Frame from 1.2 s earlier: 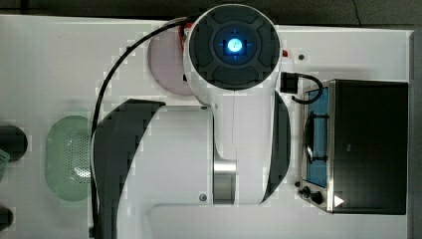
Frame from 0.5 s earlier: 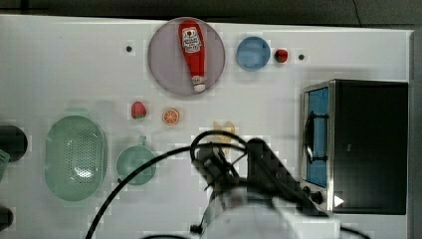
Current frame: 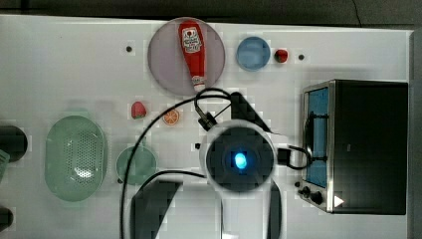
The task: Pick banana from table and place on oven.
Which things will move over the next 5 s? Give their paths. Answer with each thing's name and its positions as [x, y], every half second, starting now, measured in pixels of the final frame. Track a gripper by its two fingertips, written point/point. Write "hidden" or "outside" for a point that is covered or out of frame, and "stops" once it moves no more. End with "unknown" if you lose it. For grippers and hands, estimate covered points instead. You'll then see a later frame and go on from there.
peeled yellow banana: hidden hidden [224, 137] hidden hidden hidden hidden hidden hidden hidden [366, 165]
gripper: [237, 159]/[213, 128] [231, 157]/[212, 132] [231, 145]/[213, 122] [229, 154]/[214, 134] [223, 147]/[216, 139] [226, 146]/[220, 138] [233, 138]/[225, 127] [256, 135]/[244, 119] [320, 122]/[310, 109] [393, 160]/[383, 149] [414, 178]/[393, 154]

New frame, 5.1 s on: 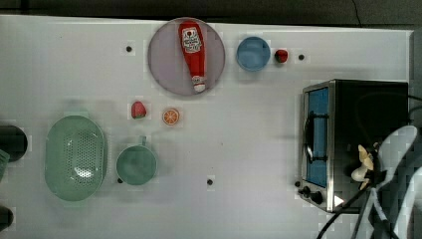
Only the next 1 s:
gripper: [413, 174]/[387, 148] [394, 145]/[364, 117] [323, 162]/[292, 124]

